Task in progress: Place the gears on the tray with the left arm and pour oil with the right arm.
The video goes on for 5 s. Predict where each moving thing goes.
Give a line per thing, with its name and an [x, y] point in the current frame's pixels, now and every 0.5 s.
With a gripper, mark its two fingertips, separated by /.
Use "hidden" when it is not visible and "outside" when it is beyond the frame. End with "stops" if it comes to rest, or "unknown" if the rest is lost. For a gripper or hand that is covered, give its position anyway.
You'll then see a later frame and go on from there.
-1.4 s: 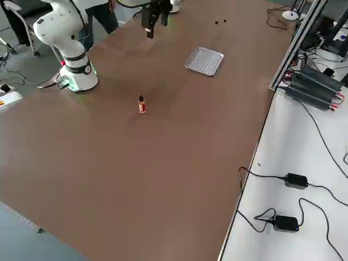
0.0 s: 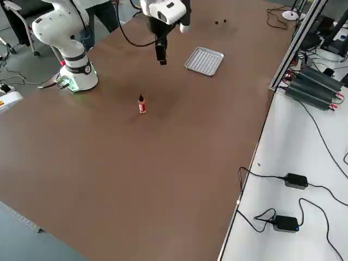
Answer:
small black gear: [225, 21] [225, 21] [225, 21] [225, 21] [228, 20] [231, 19] [234, 18] [224, 32] [214, 45] [207, 56] [204, 60]
robot's left gripper: outside [230, 16]/[231, 12] [228, 22]/[228, 19] [226, 22]/[227, 19] [226, 20]/[226, 19] [230, 18]/[230, 17] [235, 19]/[235, 18] [224, 32]/[223, 31] [214, 47]/[213, 45] [211, 55]/[210, 54] [210, 59]/[209, 57]
robot's right gripper: [164, 64]/[164, 46] [159, 85]/[153, 67] [157, 99]/[147, 83] [155, 108]/[142, 96] [151, 108]/[136, 99] [144, 114]/[129, 106] [141, 115]/[127, 107] [143, 112]/[129, 105] [146, 110]/[131, 103] [149, 109]/[135, 103] [152, 109]/[139, 103]

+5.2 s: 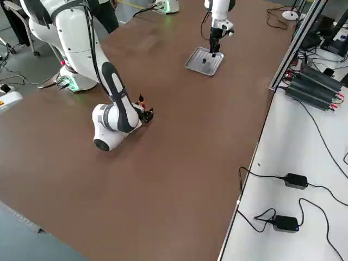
small black gear: hidden hidden hidden [216, 22] [217, 22] [217, 22] [219, 22] [224, 25] [216, 37] [209, 48] [205, 55]
oil bottle with red label: [142, 105] [142, 105] [142, 105] [142, 105] [142, 105] [142, 105] [143, 105] [144, 104] [147, 101] [150, 98] [155, 94]
robot's left gripper: [215, 55]/[212, 51] [226, 35]/[224, 30] [223, 27]/[223, 22] [218, 22]/[219, 18] [215, 23]/[216, 20] [216, 22]/[216, 19] [219, 21]/[219, 19] [227, 24]/[227, 23] [222, 28]/[221, 27] [212, 46]/[211, 44] [203, 58]/[202, 56]
robot's right gripper: [152, 109]/[139, 104] [151, 110]/[139, 105] [151, 111]/[140, 106] [149, 111]/[139, 107] [148, 111]/[139, 107] [147, 109]/[141, 106] [147, 109]/[141, 106] [147, 108]/[142, 105] [149, 106]/[143, 103] [153, 102]/[147, 99] [160, 97]/[154, 94]

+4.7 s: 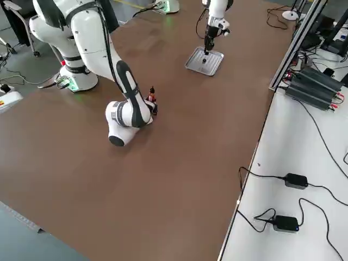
small black gear: [206, 53] [204, 56] [202, 59] [200, 62] stops
oil bottle with red label: [152, 97] [157, 92] [163, 87] [169, 82] [179, 69] [186, 60] [188, 54] [191, 48] [192, 44] [191, 39] [191, 39]
robot's left gripper: [207, 53]/[206, 52] [200, 59]/[199, 57] [208, 56]/[206, 52] [242, 12]/[235, 7] outside outside outside outside outside stops
robot's right gripper: [155, 100]/[150, 98] [161, 95]/[156, 93] [166, 91]/[160, 88] [171, 86]/[166, 83] [183, 72]/[178, 69] [190, 63]/[186, 60] [193, 56]/[189, 53] [193, 51]/[190, 47] [190, 48]/[188, 43] [190, 41]/[188, 36] [188, 38]/[187, 33]

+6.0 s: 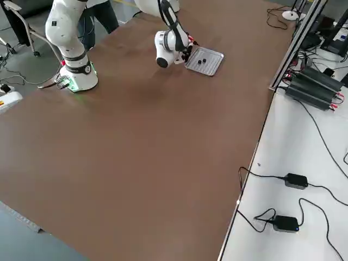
oil bottle with red label: [191, 40] [193, 39] [195, 40] [198, 41] [200, 42] [200, 42] [198, 41] [198, 43] [198, 48] [197, 53] [188, 61]
robot's right gripper: [186, 38]/[188, 33] [188, 35]/[191, 32] [192, 33]/[195, 30] [192, 33]/[196, 30] [193, 38]/[197, 34] [195, 38]/[197, 34] [196, 41]/[195, 35] [196, 48]/[194, 43] [199, 54]/[195, 51] [198, 59]/[194, 56] [190, 69]/[185, 66]

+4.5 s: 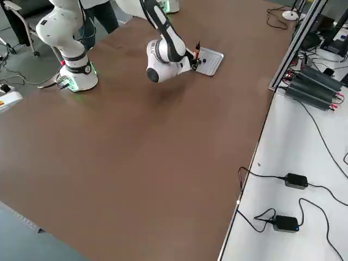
oil bottle with red label: [197, 53] [188, 61] [174, 73] [160, 86] [150, 94] [146, 97] [144, 99] [145, 102] stops
robot's right gripper: [198, 59]/[194, 56] [190, 69]/[185, 66] [176, 83]/[171, 80] [159, 95]/[154, 92] [153, 99]/[148, 96] [149, 101]/[144, 98] [147, 104]/[142, 100] [147, 107]/[143, 104] [149, 109]/[144, 106] stops

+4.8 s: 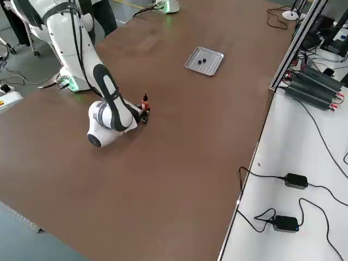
robot's right gripper: [149, 109]/[144, 106] [150, 109]/[144, 106] [151, 110]/[142, 105] [152, 112]/[140, 104] [152, 111]/[139, 103] [152, 111]/[139, 102] [153, 107]/[139, 99] [154, 103]/[140, 95] [155, 99]/[140, 91] [156, 94]/[141, 86] [162, 84]/[146, 75]

